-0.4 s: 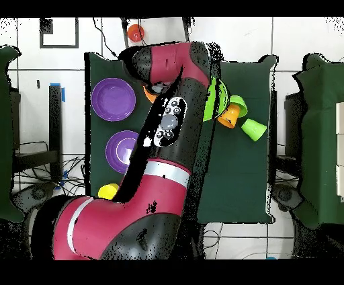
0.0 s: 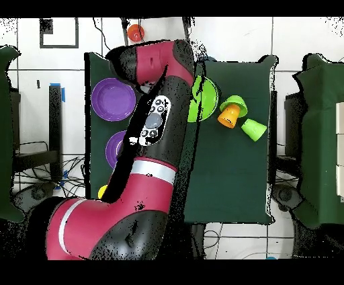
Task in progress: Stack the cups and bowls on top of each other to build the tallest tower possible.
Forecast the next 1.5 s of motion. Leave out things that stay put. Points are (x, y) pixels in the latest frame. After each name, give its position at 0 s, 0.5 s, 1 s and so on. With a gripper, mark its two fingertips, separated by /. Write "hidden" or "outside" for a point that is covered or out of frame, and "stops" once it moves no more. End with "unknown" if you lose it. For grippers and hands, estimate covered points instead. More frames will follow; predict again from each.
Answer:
large green bowl: (193, 98) (183, 94) (179, 92) (191, 91)
gripper: (182, 87)/(182, 87) (170, 83)/(170, 83) (168, 81)/(168, 81) (178, 77)/(178, 77)

